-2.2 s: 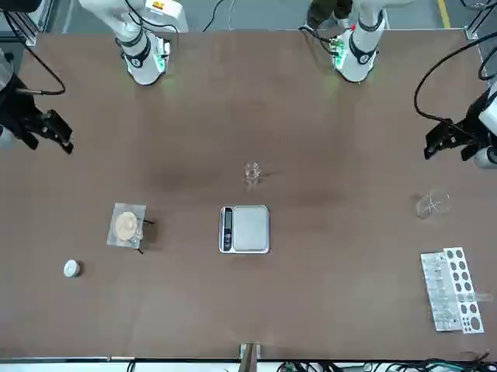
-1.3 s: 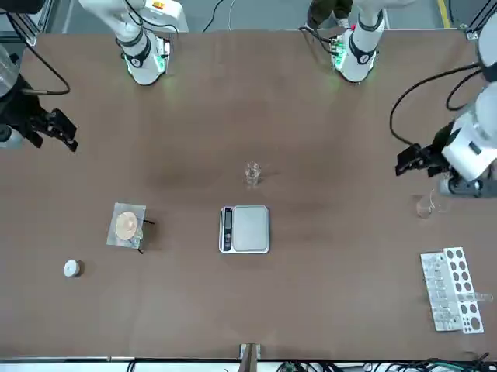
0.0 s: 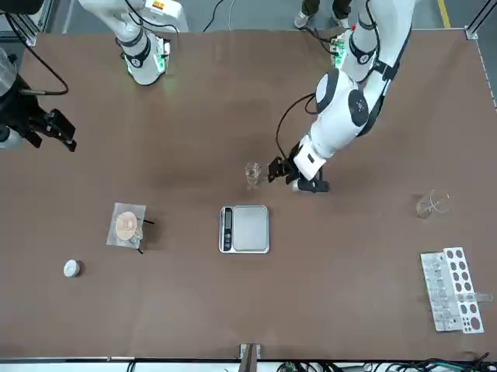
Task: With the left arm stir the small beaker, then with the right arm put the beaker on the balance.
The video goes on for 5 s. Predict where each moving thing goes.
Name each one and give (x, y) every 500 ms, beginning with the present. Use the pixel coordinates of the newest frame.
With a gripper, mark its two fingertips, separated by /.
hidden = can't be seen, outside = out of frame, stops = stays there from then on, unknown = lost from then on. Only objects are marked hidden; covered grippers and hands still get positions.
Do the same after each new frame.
right gripper: (269, 181)/(288, 182) (270, 178)/(287, 180) (269, 173)/(284, 175) (263, 165)/(275, 168) (262, 165)/(270, 167) (264, 166)/(269, 168) stops

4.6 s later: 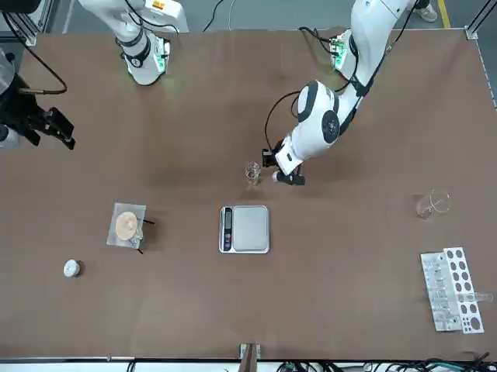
right gripper: (263, 164)/(266, 167) (262, 164)/(266, 167) (261, 165)/(265, 167) (260, 165)/(264, 167) (260, 163)/(264, 165) (259, 161)/(263, 164) (256, 156)/(260, 159) (252, 151)/(256, 154) (248, 158)/(252, 160) stops

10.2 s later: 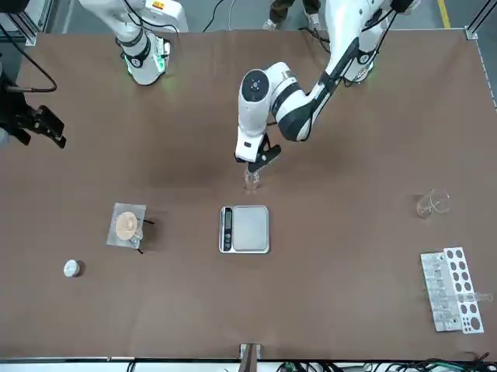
glass stirring rod: (249, 174) (249, 172) (249, 170) (250, 167) (262, 170) (325, 185) (394, 186) (461, 183) (474, 182) (462, 191) (449, 197)
left gripper: (63, 147)/(26, 143) (63, 147)/(26, 143) (63, 147)/(26, 143) (63, 147)/(26, 143) (64, 147)/(27, 143) (69, 145)/(33, 144) (90, 141)/(56, 151) (113, 137)/(84, 159) (153, 153)/(131, 184) (183, 157)/(165, 188) (205, 167)/(190, 197)
right gripper: (243, 162)/(247, 164) (243, 160)/(247, 161) (243, 158)/(247, 159) (244, 154)/(247, 156) (261, 160)/(265, 162) (328, 177)/(332, 180) (397, 177)/(400, 180) (464, 172)/(465, 176) (477, 171)/(478, 175) (468, 179)/(470, 183) (454, 186)/(456, 190)

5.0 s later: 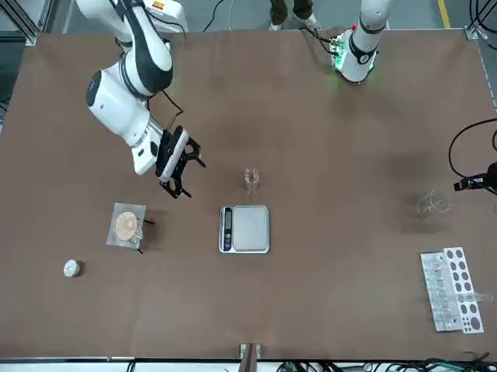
glass stirring rod: (449, 197) (444, 201) (441, 204) stops
left gripper: (205, 167)/(190, 197) (213, 158)/(204, 189) (217, 155)/(210, 185) (222, 152)/(214, 182) (230, 148)/(223, 177) (228, 150)/(222, 179) (229, 157)/(223, 185) (236, 157)/(230, 185) (243, 155)/(238, 183) (246, 154)/(242, 183) (249, 155)/(245, 184)
right gripper: (454, 186)/(456, 190) (450, 191)/(452, 194) (448, 193)/(450, 197) (455, 190)/(458, 195) (474, 177)/(483, 179) (463, 177)/(491, 175) (456, 170)/(494, 169) (455, 154)/(492, 150) (447, 150)/(485, 148) stops

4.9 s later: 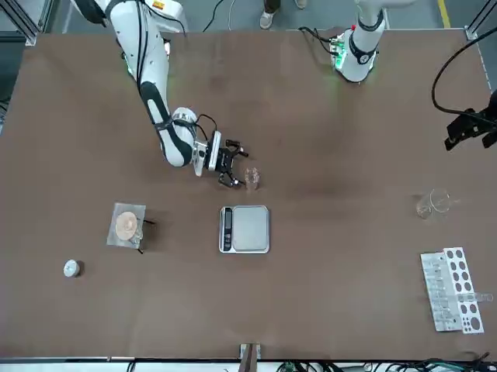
small glass beaker: (252, 179) (252, 179) (254, 178) (256, 176) (258, 173) (259, 172) (259, 172) (259, 173) (258, 176) (255, 183) (253, 186)
left gripper: (248, 155)/(245, 184) (251, 156)/(246, 184) (253, 156)/(249, 184) (255, 156)/(251, 184) (257, 154)/(253, 182) (259, 154)/(254, 182) (260, 157)/(255, 184) (260, 161)/(256, 183) (260, 166)/(256, 184) (257, 172)/(253, 191) (254, 174)/(252, 195)
right gripper: (447, 149)/(485, 147) (447, 152)/(485, 150) (441, 152)/(479, 151) (443, 158)/(481, 157) (445, 162)/(483, 161) stops

